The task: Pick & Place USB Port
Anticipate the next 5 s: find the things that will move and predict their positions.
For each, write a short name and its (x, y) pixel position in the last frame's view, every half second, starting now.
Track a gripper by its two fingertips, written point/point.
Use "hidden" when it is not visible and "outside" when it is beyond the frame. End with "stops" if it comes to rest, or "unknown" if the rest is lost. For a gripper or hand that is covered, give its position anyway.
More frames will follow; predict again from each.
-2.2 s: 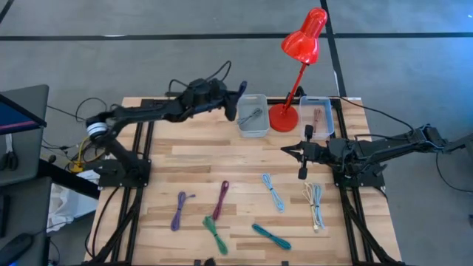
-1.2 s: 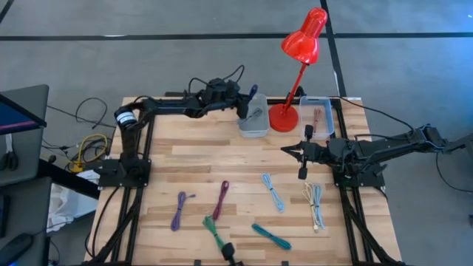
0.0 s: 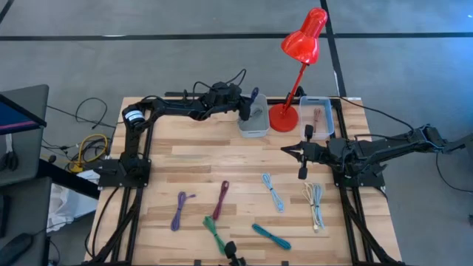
robot's left gripper: (253, 100)/(254, 101) (251, 99)/(254, 101) (253, 99)/(255, 102) (229, 112)/(230, 113) (200, 136)/(201, 136) (194, 159)/(194, 160) (183, 177)/(183, 178) (173, 192)/(176, 194) (180, 194)/(184, 198) (181, 193)/(186, 197) (182, 197)/(185, 199)

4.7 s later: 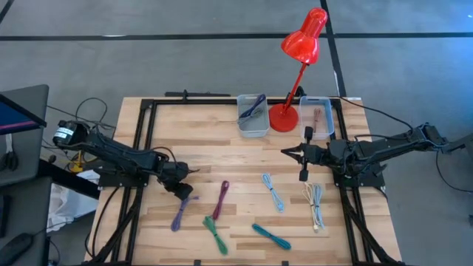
purple coiled cable: (180, 211) (179, 211) (186, 205) (203, 184) (222, 155) (232, 132) (243, 122) (246, 120) stops
robot's left gripper: (181, 195)/(186, 199) (183, 198)/(184, 198) (188, 194)/(188, 194) (208, 172)/(208, 172) (223, 143)/(224, 144) (227, 122)/(227, 122) (244, 111)/(244, 111) (244, 110)/(244, 111) (244, 110)/(244, 110) (245, 112)/(245, 112) (245, 114)/(245, 114)
robot's right gripper: (281, 150)/(281, 150) (281, 150)/(281, 150) (281, 150)/(281, 150) (281, 150)/(281, 150) (278, 146)/(278, 145) (270, 137)/(273, 129) (267, 127)/(270, 120) (251, 132)/(253, 124) (245, 132)/(247, 126) (246, 129)/(248, 123) (246, 129)/(250, 121)

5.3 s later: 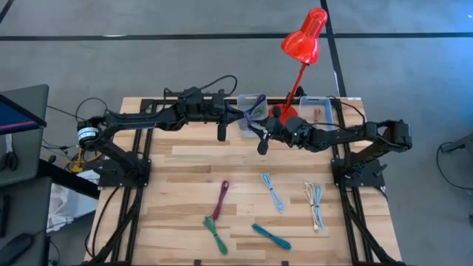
purple coiled cable: (250, 122) (254, 121) (272, 114) (297, 105) (315, 107) (319, 110) (312, 118) stops
robot's left gripper: (246, 115)/(246, 115) (246, 114)/(246, 116) (226, 109)/(226, 111) (210, 114)/(210, 116) stops
robot's right gripper: (247, 125)/(249, 122) (248, 124)/(249, 124) (271, 117)/(271, 117) (300, 111)/(300, 111) (318, 115)/(318, 115) (323, 118)/(323, 118) (321, 118)/(325, 117) (294, 132)/(296, 129) (284, 160)/(285, 157) (277, 172)/(279, 169) (268, 183)/(271, 179)

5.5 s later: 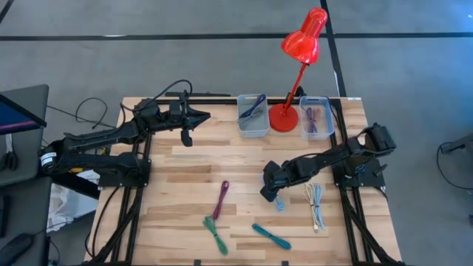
light blue coiled cable: (272, 192) (284, 179) (295, 167) (307, 151) (316, 125) (319, 118) (319, 117) (316, 118) stops
robot's right gripper: (267, 186)/(271, 181) (269, 183)/(269, 183) (275, 168)/(275, 168) (297, 138)/(297, 138) (314, 113)/(314, 113) (316, 103)/(316, 103) (314, 105)/(314, 105) (313, 109)/(313, 109) (313, 110)/(314, 109) (314, 116)/(315, 115) (312, 141)/(312, 141)

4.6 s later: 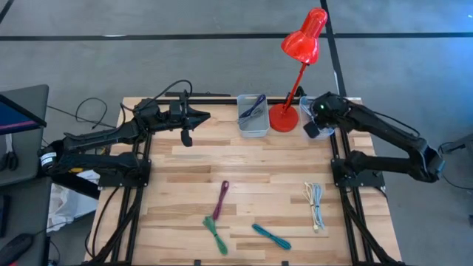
robot's right gripper: (315, 120)/(316, 119) (312, 146)/(312, 146) (316, 170)/(317, 169) (319, 183)/(324, 180) (317, 189)/(322, 185) (313, 189)/(317, 186) (316, 189)/(318, 187) (317, 186)/(317, 186) (324, 186)/(325, 185) (324, 192)/(327, 188) (320, 198)/(324, 195)

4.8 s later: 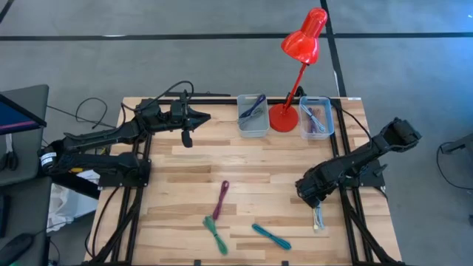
light blue coiled cable: (319, 207) (320, 208) (321, 209) (323, 211) hidden hidden hidden (320, 122) (319, 118) stops
robot's right gripper: (322, 197)/(326, 193) (319, 199)/(323, 195) (318, 201)/(321, 198) (319, 196)/(319, 196) (319, 182)/(319, 182) (319, 154)/(319, 154) (320, 129)/(320, 129) (316, 111)/(316, 111) (318, 107)/(318, 107) (313, 108)/(313, 108) (311, 109)/(312, 109)

